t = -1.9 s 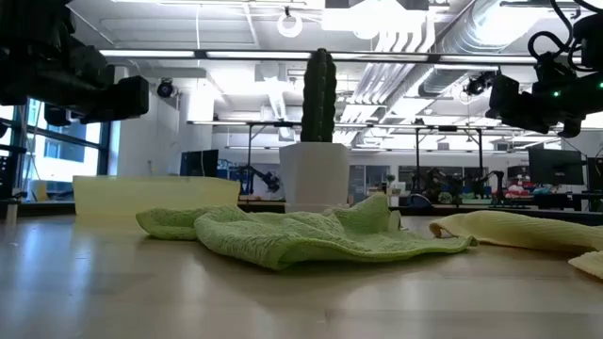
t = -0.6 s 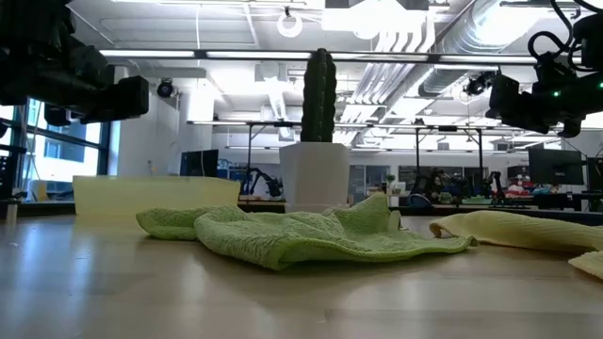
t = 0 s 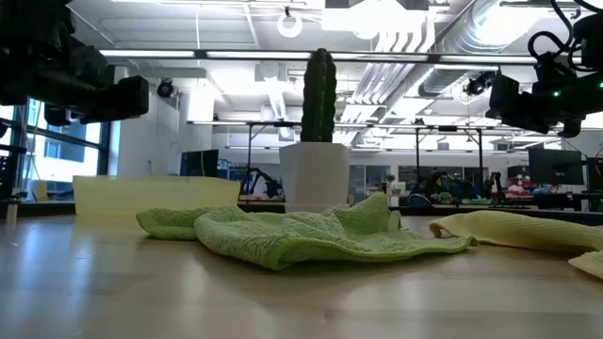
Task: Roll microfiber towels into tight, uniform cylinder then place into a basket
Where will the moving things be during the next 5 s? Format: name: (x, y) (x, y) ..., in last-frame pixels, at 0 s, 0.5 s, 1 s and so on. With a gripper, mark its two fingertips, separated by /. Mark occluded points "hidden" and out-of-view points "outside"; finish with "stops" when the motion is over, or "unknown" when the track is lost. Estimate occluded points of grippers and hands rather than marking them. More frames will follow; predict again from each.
robot's left gripper: (126, 107)/(137, 105) (126, 107)/(137, 105) (126, 107)/(137, 105) (126, 107)/(137, 105) (139, 108)/(149, 101) (168, 101)/(172, 89) (165, 9)/outside outside outside outside (286, 17)/(284, 1)
robot's right gripper: (486, 116)/(501, 123) (486, 116)/(501, 123) (486, 116)/(501, 123) (486, 117)/(501, 123) (486, 117)/(501, 123) (486, 117)/(501, 123) (486, 116)/(501, 123) (486, 116)/(501, 123) (486, 111)/(499, 122) (477, 72)/(482, 87) (479, 38)/(482, 53)

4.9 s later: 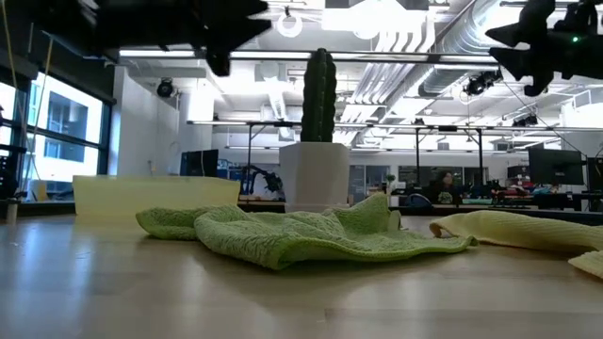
green microfiber towel: (306, 234) (306, 234) (306, 234) (306, 234) (306, 234) (306, 234) (351, 231) (355, 226) (368, 228) stops
robot's left gripper: (273, 5)/outside (324, 65)/(325, 51) (332, 120)/(334, 107) (315, 150)/(317, 142) (306, 160)/(304, 156) (289, 174)/(286, 173) (314, 223)/(318, 226) (321, 212)/(332, 214) (337, 210)/(345, 210) stops
robot's right gripper: (484, 35)/(487, 51) (441, 50)/(443, 64) (400, 70)/(400, 81) (438, 124)/(427, 138) (572, 130)/(535, 163) (579, 115)/(533, 152) (467, 140)/(445, 149) (404, 149)/(413, 157) (396, 167)/(405, 174) (398, 216)/(409, 217) (391, 225)/(401, 225)

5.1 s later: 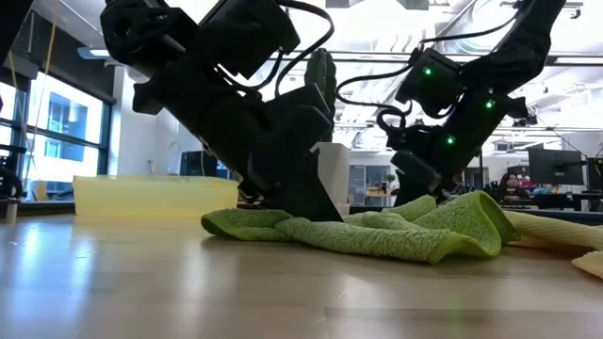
green microfiber towel: (372, 229) (372, 229) (372, 229) (373, 228) (377, 225) (382, 217) (391, 201) (400, 185) (400, 169) (383, 146) (365, 126)
robot's left gripper: (336, 210)/(346, 208) (336, 210)/(346, 208) (336, 209)/(346, 207) (336, 209)/(346, 207) (338, 200)/(349, 198) (381, 128)/(393, 122) (395, 43)/(408, 41) (389, 51)/(401, 52) (412, 52)/(423, 46) (322, 32)/(335, 41) (307, 5)/(321, 14)
robot's right gripper: (391, 225)/(400, 225) (389, 205)/(398, 208) (386, 215)/(399, 218) (388, 222)/(396, 224) (391, 224)/(392, 224) (384, 161)/(384, 161) (412, 83)/(412, 83) (409, 54)/(409, 54) (401, 59)/(401, 59) outside outside

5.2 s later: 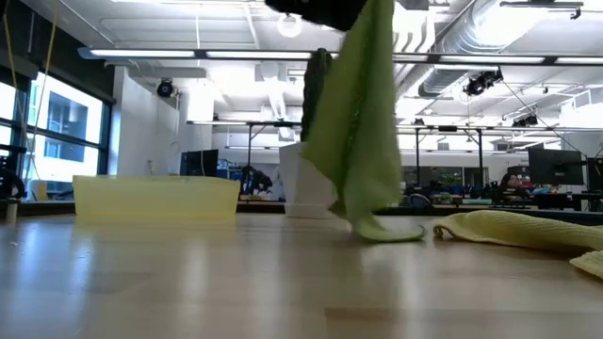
green microfiber towel: (360, 121) (406, 124) (379, 121) (377, 121) (382, 119) (384, 118) (366, 117) (319, 115) (293, 121) (296, 139) (303, 163)
robot's left gripper: outside outside outside (360, 4)/outside (355, 72)/(372, 67) (369, 120)/(380, 118) (364, 102)/(364, 102) (268, 32)/(268, 32) (235, 17)/(235, 17) (225, 36)/(225, 36) (192, 108)/(192, 108)
robot's right gripper: outside outside (378, 2)/(378, 2) (379, 2)/(379, 2) outside outside outside (364, 20)/(364, 20) (358, 21)/(358, 21) (372, 51)/(372, 51) (394, 115)/(394, 115)

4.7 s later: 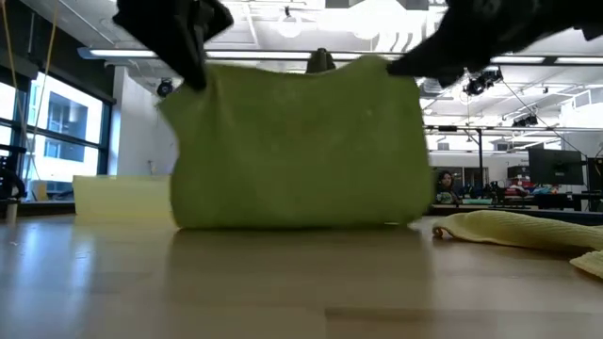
green microfiber towel: (298, 146) (307, 174) (315, 196) (319, 208) (324, 209) (328, 208) (332, 207) (331, 208) (328, 208) (326, 209) (332, 218)
robot's left gripper: (206, 66)/(206, 66) (213, 123)/(213, 123) (240, 157)/(240, 157) (235, 190)/(235, 190) (251, 185)/(251, 185) (252, 179)/(252, 179) (266, 171)/(266, 171) (266, 174)/(266, 174) (272, 174)/(272, 174) (271, 167)/(271, 169) (281, 170)/(281, 173)
robot's right gripper: (388, 70)/(388, 70) (393, 135)/(393, 135) (394, 163)/(394, 163) (397, 191)/(398, 191) (400, 198)/(400, 198) (400, 197)/(400, 197) (415, 196)/(415, 196) (413, 191)/(417, 190) (401, 175)/(407, 177) (411, 220)/(417, 218) (411, 220)/(416, 219)

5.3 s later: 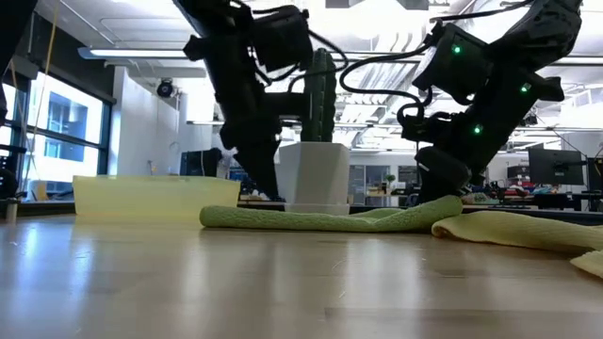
green microfiber towel: (332, 218) (330, 218) (347, 220) (347, 220) (329, 221) (327, 223) (333, 224) (337, 224) stops
robot's left gripper: (276, 182)/(277, 183) (242, 209)/(245, 210) (275, 192)/(280, 190) (269, 192)/(272, 193) (264, 198)/(268, 199) (279, 209)/(285, 208) (267, 173)/(270, 172) (258, 173)/(261, 171) (280, 158)/(278, 161) (275, 161)/(268, 166) (266, 166)/(258, 171)
robot's right gripper: (411, 220)/(416, 219) (406, 214)/(412, 211) (379, 181)/(386, 180) (423, 212)/(432, 214) (399, 221)/(405, 217) (367, 189)/(371, 186) (394, 212)/(401, 209) (394, 217)/(396, 209) (403, 200)/(399, 196) (397, 193)/(379, 185) (395, 236)/(374, 220)

